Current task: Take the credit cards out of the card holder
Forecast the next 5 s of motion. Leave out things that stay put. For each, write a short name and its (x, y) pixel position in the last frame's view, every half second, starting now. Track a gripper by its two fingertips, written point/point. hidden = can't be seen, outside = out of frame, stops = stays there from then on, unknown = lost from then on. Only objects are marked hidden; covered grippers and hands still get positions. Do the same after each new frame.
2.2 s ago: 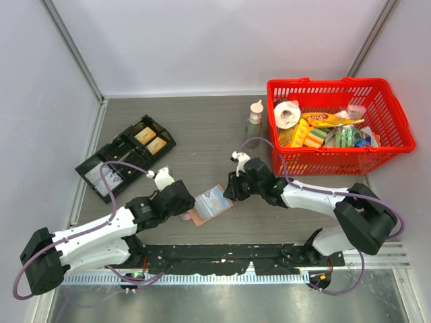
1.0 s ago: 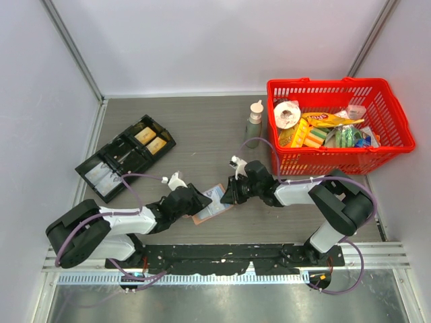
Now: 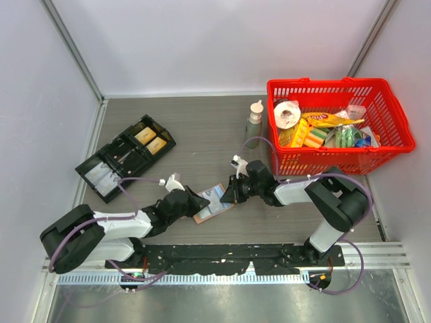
brown card holder: (213, 203) (212, 204) (212, 205) (212, 205) (212, 205) (209, 205) (205, 207) (204, 211) stops
white credit card: (214, 201) (213, 202) (213, 203) (212, 204) (211, 204) (209, 204) (206, 205) (205, 208) stops
robot's left gripper: (208, 201)/(209, 201) (207, 199)/(207, 199) (202, 205)/(202, 205) (201, 207)/(205, 204) (205, 205)/(210, 201) (207, 203)/(207, 203) (201, 204)/(201, 204) (200, 207)/(200, 207) (201, 207)/(201, 207) (198, 209)/(198, 209) (195, 211)/(195, 211)
robot's right gripper: (221, 200)/(222, 200) (221, 199)/(222, 199) (220, 195)/(222, 194) (215, 197)/(217, 196) (216, 198)/(217, 198) (216, 198)/(217, 198) (216, 199)/(216, 199) (217, 199)/(218, 199) (208, 202)/(209, 202) stops

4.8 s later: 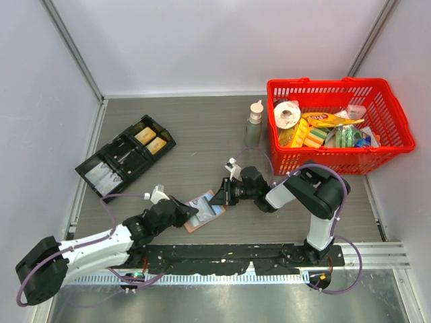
brown card holder: (203, 211) (203, 211) (203, 211) (203, 211) (205, 210) (207, 208) (209, 207) stops
white credit card: (203, 209) (203, 209) (203, 209) (203, 209) (204, 208) (205, 206) (207, 204) (210, 203) (222, 205) (228, 184) (227, 171)
robot's left gripper: (196, 209)/(196, 209) (196, 211)/(196, 211) (198, 209)/(198, 209) (197, 210)/(197, 209) (196, 208)/(196, 208) (191, 209)/(191, 209) (189, 208)/(189, 208) (207, 201)/(207, 201) (224, 204)/(224, 204) (206, 178)/(221, 188) (208, 175)/(221, 178)
robot's right gripper: (210, 202)/(211, 202) (212, 203)/(213, 202) (207, 204)/(208, 204) (209, 206)/(210, 206) (209, 206)/(210, 205) (210, 205)/(210, 205) (218, 201)/(221, 200) (219, 195)/(226, 182) (229, 202)/(229, 196) (232, 184)/(232, 184) (232, 166)/(232, 166)

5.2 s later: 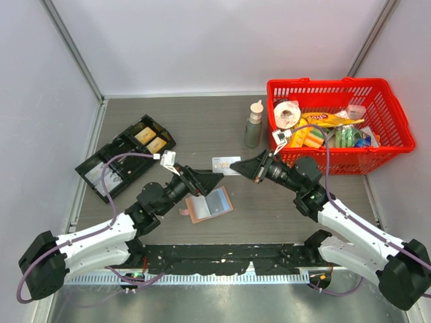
white credit card: (226, 166) (226, 165) (205, 161) hidden hidden hidden hidden (109, 182) stops
robot's left gripper: (213, 171)/(222, 173) (219, 168)/(219, 168) (200, 164)/(200, 164) (147, 166)/(147, 166) (112, 179)/(112, 179) (106, 177)/(106, 177) (98, 186)/(107, 172) (113, 171)/(127, 158) (175, 185)/(187, 180) (194, 198)/(197, 197) (193, 206)/(194, 206)
robot's right gripper: (231, 165)/(231, 165) (230, 165)/(230, 165) (231, 168)/(240, 168) (257, 161)/(275, 162) (268, 161)/(287, 161) (270, 162)/(290, 160) (261, 169)/(278, 164) (243, 181)/(258, 176) (224, 197)/(237, 191) (213, 202)/(226, 197) (212, 204)/(224, 200)

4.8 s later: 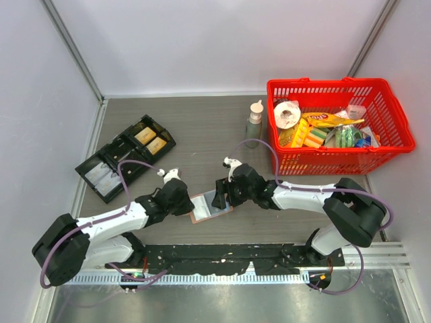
brown card holder: (211, 205) (215, 205) (220, 205) stops
black credit card: (215, 203) (219, 203) (224, 202) (228, 202) stops
robot's left gripper: (191, 206)/(193, 206) (197, 207)/(198, 206) (201, 207)/(202, 206) (205, 206)/(206, 206) (205, 206)/(206, 206) (205, 207)/(205, 207) stops
robot's right gripper: (212, 205)/(225, 200) (213, 203)/(226, 199) (214, 203)/(227, 198) (204, 210)/(215, 205) (214, 201)/(228, 194) (223, 208)/(237, 202) (222, 208)/(236, 202) (222, 203)/(236, 197) (222, 209)/(235, 202) (216, 211)/(229, 205) (206, 213)/(217, 207)

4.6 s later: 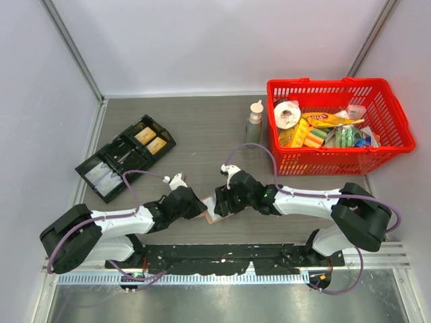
black credit card: (228, 201) (227, 202) (226, 202) (225, 203) (224, 203) (224, 203) (221, 203) (218, 204) stops
robot's left gripper: (206, 207)/(206, 207) (196, 206)/(201, 203) (200, 196)/(206, 193) (217, 201)/(220, 199) (217, 208)/(220, 206) (221, 207)/(223, 206) (219, 206)/(219, 206) (213, 210)/(213, 210) (215, 210)/(215, 210) stops
robot's right gripper: (215, 212)/(227, 206) (204, 214)/(214, 208) (224, 196)/(233, 194) (228, 199)/(233, 198) (227, 199)/(231, 198) (227, 200)/(232, 199) (227, 200)/(232, 199) (228, 200)/(232, 199) (221, 200)/(225, 199) (221, 203)/(225, 203) (222, 203)/(225, 203)

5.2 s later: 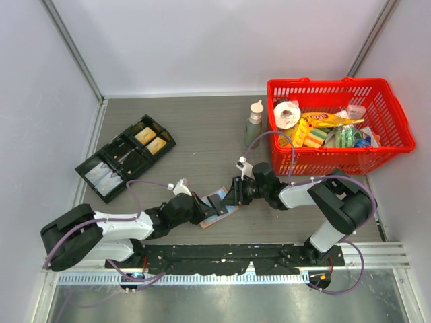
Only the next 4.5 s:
black credit card: (217, 205) (212, 207) (209, 207) (205, 207) (201, 205) (208, 204) (211, 201) (212, 190) (213, 181) (212, 177)
robot's left gripper: (216, 211)/(216, 211) (210, 214)/(210, 214) (205, 214)/(210, 209) (205, 210)/(205, 210) (187, 201)/(187, 201) (203, 204)/(203, 204) (208, 205)/(208, 205) (199, 184)/(211, 197) (198, 174)/(209, 179) (211, 174)/(211, 174)
robot's right gripper: (222, 203)/(225, 203) (222, 203)/(225, 202) (222, 203)/(225, 202) (222, 203)/(225, 202) (226, 202)/(231, 200) (224, 196)/(227, 188) (217, 205)/(217, 202) (217, 195)/(217, 195) (219, 182)/(219, 182) (220, 178)/(220, 178)

